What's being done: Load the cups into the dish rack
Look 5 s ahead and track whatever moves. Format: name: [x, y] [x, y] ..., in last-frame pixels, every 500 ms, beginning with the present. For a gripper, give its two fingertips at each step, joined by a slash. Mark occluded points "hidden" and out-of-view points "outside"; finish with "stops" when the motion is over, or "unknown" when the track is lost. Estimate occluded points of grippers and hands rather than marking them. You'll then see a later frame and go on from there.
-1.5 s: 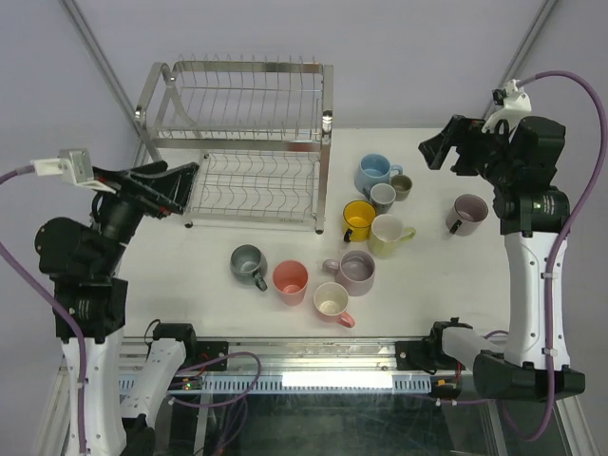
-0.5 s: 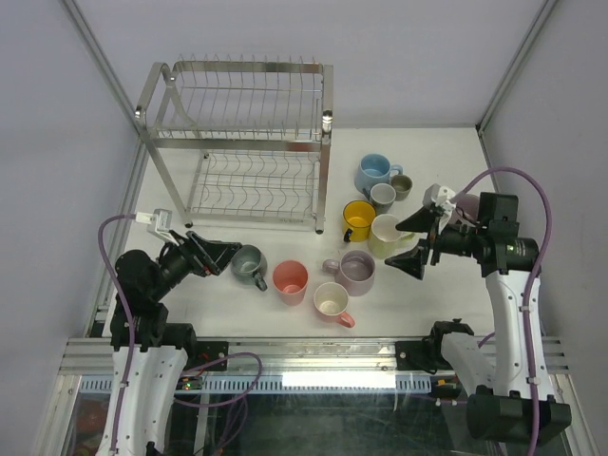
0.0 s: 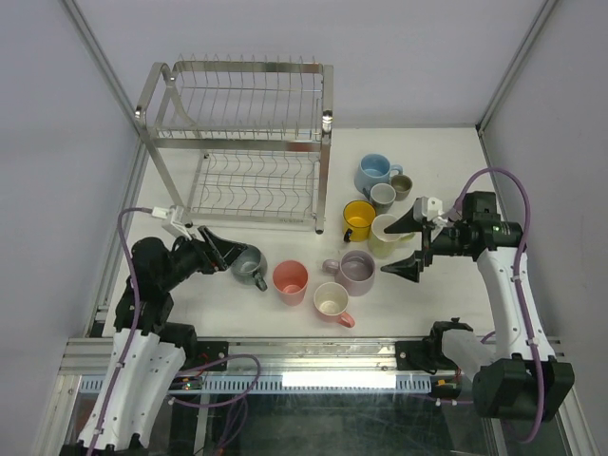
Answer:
grey-green mug: [248, 264] [248, 264] [248, 264] [248, 264] [248, 264] [247, 263] [245, 256] [253, 227] [280, 196] [304, 180] [323, 179]
robot's left gripper: [232, 247]/[247, 245] [247, 247]/[265, 246] [250, 256]/[265, 254] [247, 258]/[263, 253] [249, 257]/[262, 253] [259, 253]/[261, 252] [248, 244]/[250, 243] [248, 220]/[249, 220] [284, 187]/[285, 187] [306, 181]/[306, 182] [319, 176]/[319, 177]
robot's right gripper: [381, 268]/[384, 232] [379, 269]/[383, 236] [379, 268]/[384, 236] [379, 267]/[384, 235] [379, 266]/[385, 235] [379, 266]/[385, 235] [378, 267]/[383, 235] [373, 248]/[374, 218] [353, 225]/[351, 209] [340, 214]/[333, 210] [335, 207]/[328, 206]

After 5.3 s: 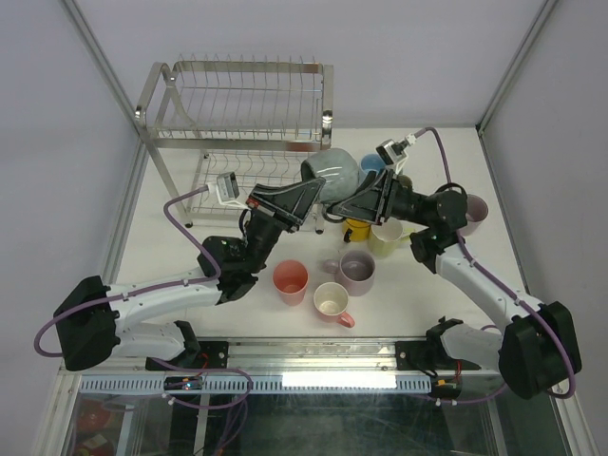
grey-green mug: [331, 177] [334, 178] [333, 184] [323, 198] [271, 239] [241, 218] [227, 199] [225, 191] [229, 189] stops
robot's left gripper: [324, 177]/[324, 177] [320, 181]/[320, 185] [286, 207]/[290, 216] [241, 218]/[270, 224] [192, 226]/[224, 225] [152, 231]/[181, 225] [140, 236]/[168, 228] [139, 236]/[167, 228] [140, 235]/[170, 227] [145, 233]/[175, 226] [161, 232]/[189, 227]
robot's right gripper: [331, 207]/[327, 207] [334, 209]/[332, 209] [335, 206]/[336, 205] [339, 218]/[341, 213] [296, 245]/[297, 239] [265, 222]/[266, 216] [245, 210]/[247, 205] [246, 197]/[249, 193] [234, 199]/[244, 185] [230, 211]/[240, 187] [255, 253]/[249, 226]

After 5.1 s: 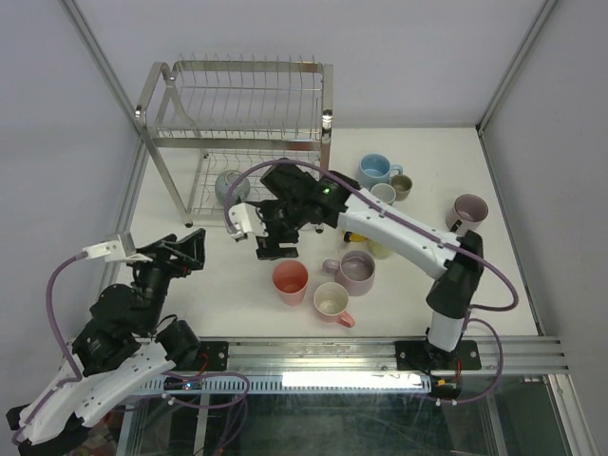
robot's left gripper: [176, 234]/[203, 229] [225, 230]/[249, 227] [236, 222]/[253, 219] [238, 201]/[254, 200] [234, 197]/[249, 195] [234, 195]/[247, 193] [231, 199]/[247, 197] [232, 200]/[244, 199] [236, 203]/[243, 203] [234, 198]/[238, 198] [219, 194]/[224, 193]
robot's right gripper: [272, 258]/[263, 229] [354, 219]/[359, 187] [374, 223]/[388, 203] [376, 221]/[390, 202] stops

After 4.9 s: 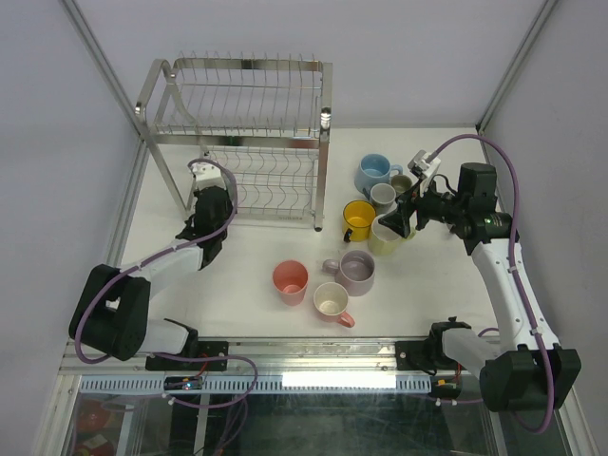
grey-green mug: [220, 184] [225, 182] [226, 184] [228, 185] [227, 184] [226, 179] [225, 170] [224, 160] [218, 151] stops
robot's left gripper: [219, 194]/[224, 193] [224, 193]/[228, 192] [221, 196]/[234, 194] [221, 199]/[238, 197] [223, 199]/[234, 198] [228, 199]/[232, 199] [223, 183]/[228, 183] [225, 173]/[229, 173] [214, 163]/[219, 163] [214, 159]/[221, 158] [211, 164]/[228, 161]

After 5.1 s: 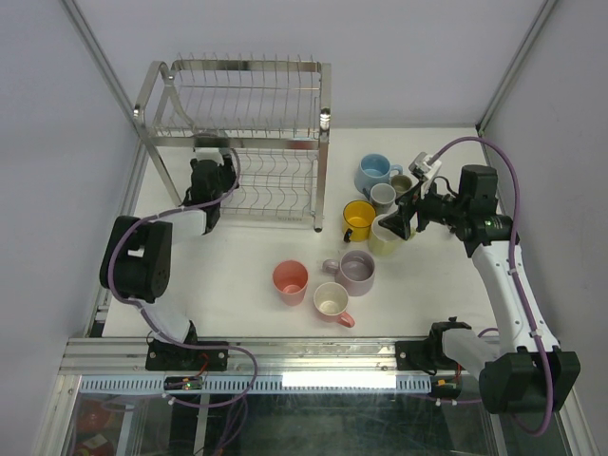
pink tumbler: [290, 282] [290, 282] [290, 282] [290, 282] [290, 282] [290, 282] [290, 282] [292, 273] [309, 239] [329, 230] [350, 221]
robot's left gripper: [215, 172]/[232, 170] [223, 195]/[240, 193] [224, 209]/[248, 210] [234, 225]/[252, 226] [216, 234]/[237, 230] [212, 239]/[233, 232] [212, 240]/[233, 232] [219, 237]/[238, 231] [239, 230]/[246, 234] [235, 215]/[238, 229] [238, 205]/[243, 224]
robot's right gripper: [379, 221]/[394, 201] [377, 225]/[391, 203] [373, 247]/[379, 214] [326, 272]/[314, 233] [292, 275]/[288, 241] [290, 272]/[289, 249] [290, 264]/[290, 260] [289, 255]/[290, 254] [323, 215]/[323, 215] [364, 190]/[364, 190] [370, 193]/[370, 193]

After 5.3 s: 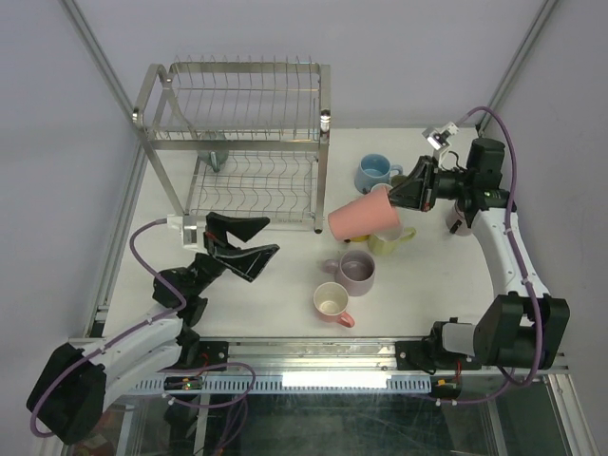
pink tumbler: [364, 215] [362, 194] [359, 169] [354, 165] [350, 174] [349, 178] [337, 183] [295, 192] [279, 219] [269, 229] [263, 229]
robot's left gripper: [267, 217]/[276, 242] [273, 210]/[281, 228] [293, 194]/[290, 202] [331, 192]/[335, 202] [333, 172]/[341, 186] [330, 169]/[336, 177] [324, 170]/[330, 179] [260, 174]/[262, 188] [272, 205]/[289, 218] [246, 215]/[267, 224] [250, 214]/[273, 222]
robot's right gripper: [381, 199]/[381, 199] [380, 189]/[380, 189] [380, 157]/[380, 157] [370, 158]/[369, 158] [363, 170]/[363, 170] [361, 175]/[360, 175] [365, 182]/[356, 181] [376, 197]/[371, 180] [381, 203]/[386, 176] [389, 209]/[398, 185] [395, 211]/[407, 189]

